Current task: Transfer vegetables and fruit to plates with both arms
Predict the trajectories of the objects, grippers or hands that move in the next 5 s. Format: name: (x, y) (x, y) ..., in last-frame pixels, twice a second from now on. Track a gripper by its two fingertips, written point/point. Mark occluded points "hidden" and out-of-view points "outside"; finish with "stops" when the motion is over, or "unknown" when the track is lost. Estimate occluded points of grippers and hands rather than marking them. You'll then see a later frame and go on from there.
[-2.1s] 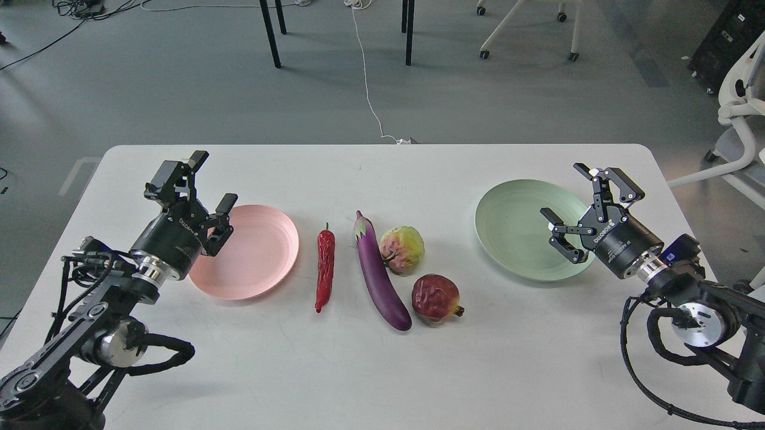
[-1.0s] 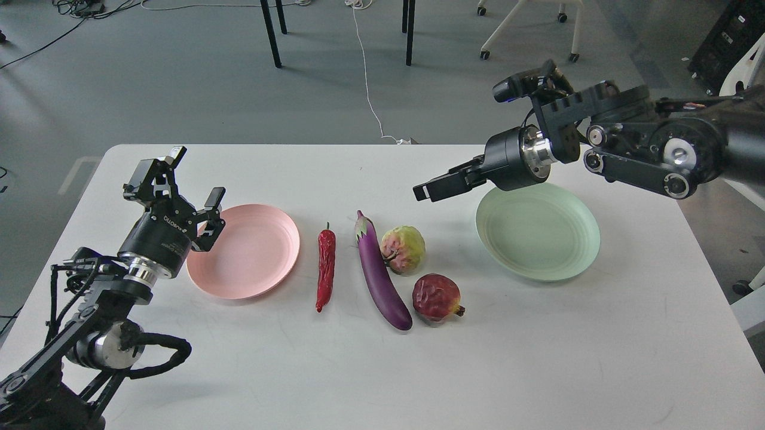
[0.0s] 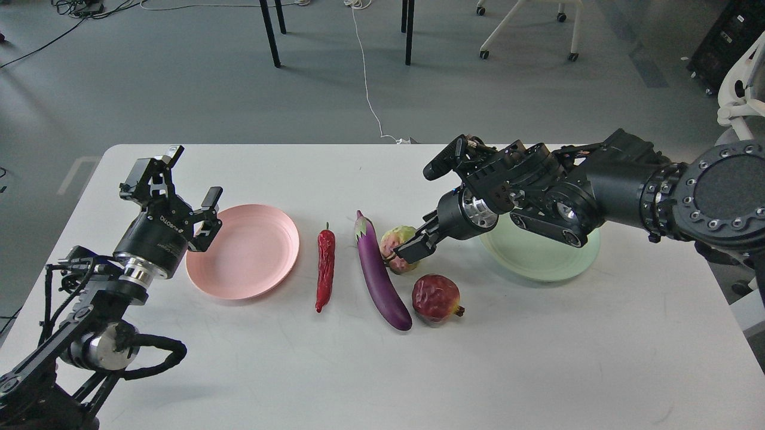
yellow-pink peach: (400, 248) (400, 248) (398, 229) (474, 195) (548, 195) hidden hidden hidden hidden (555, 204) (555, 204)
dark red pomegranate: (436, 297) (436, 297) (436, 297) (436, 297) (436, 297) (436, 297) (436, 297) (436, 297) (436, 297) (437, 274) (507, 220)
robot's right gripper: (399, 254)/(426, 226) (395, 254)/(414, 235) (395, 233)/(409, 219) (536, 162)/(553, 147) (564, 200)/(585, 184) (549, 204)/(581, 180) (459, 217)/(487, 191) (434, 294)/(455, 261) (423, 304)/(439, 279) (428, 283)/(440, 267) (502, 207)/(516, 189)

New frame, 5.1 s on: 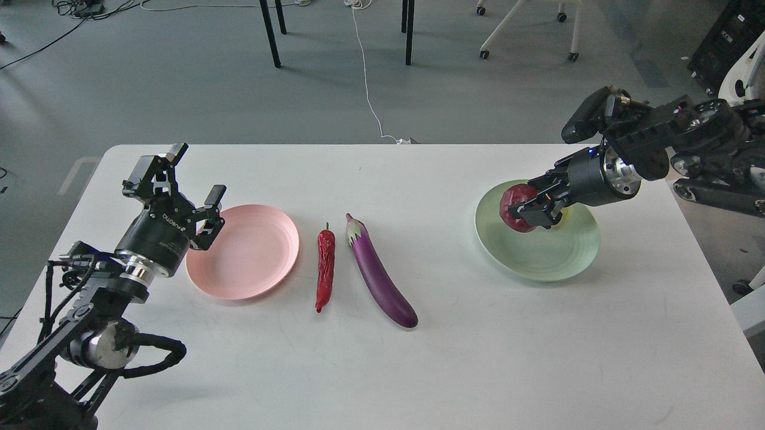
dark red pomegranate: (522, 208) (542, 227) (541, 240) (532, 252) stops
purple eggplant: (379, 275) (379, 275) (379, 275) (379, 275) (379, 275) (380, 275) (381, 275) (381, 274) (382, 274) (383, 273) (397, 267)
robot's left gripper: (187, 147)/(225, 185) (187, 147)/(225, 186) (171, 110)/(209, 152) (350, 184)/(331, 200) (417, 230)/(378, 237) (397, 258)/(354, 251) (413, 271)/(371, 264) (408, 271)/(366, 263) (403, 274)/(361, 266) (397, 275)/(365, 271) (394, 279)/(390, 278)
robot's right gripper: (518, 213)/(532, 195) (537, 228)/(566, 200) (522, 97)/(532, 133) (638, 95)/(599, 138) (648, 99)/(608, 142) (641, 104)/(602, 147) (643, 105)/(604, 147) (642, 106)/(603, 149) (641, 109)/(602, 151) stops

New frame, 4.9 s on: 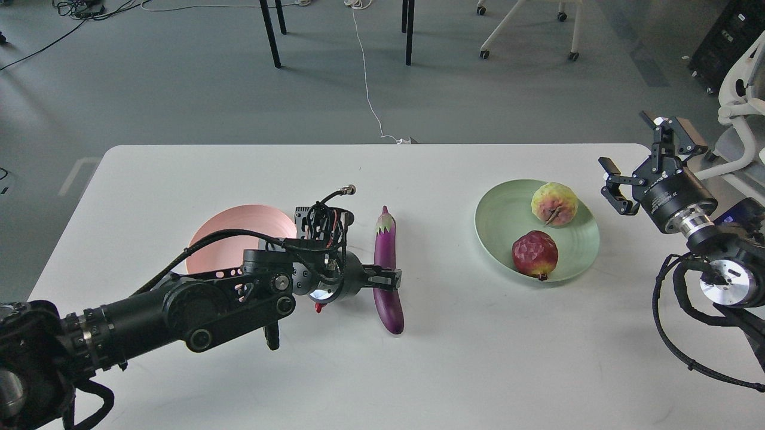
purple eggplant: (387, 272) (439, 245) (347, 230) (271, 242) (210, 252) (212, 254) (212, 254) (212, 254) (214, 254) (225, 254) (227, 257)
red chili pepper: (325, 269) (325, 269) (325, 269) (325, 269) (325, 269) (325, 269) (325, 269) (325, 269) (326, 269) (330, 269) (332, 244)
robot's left gripper: (390, 280)/(384, 279) (440, 252)/(435, 252) (275, 219)/(270, 218) (246, 248)/(215, 243) (263, 221)/(227, 214) (369, 245)/(333, 234) (368, 257)/(332, 250) (355, 266)/(319, 258) (346, 273)/(319, 267) (333, 283)/(327, 281) (345, 259)/(341, 258)

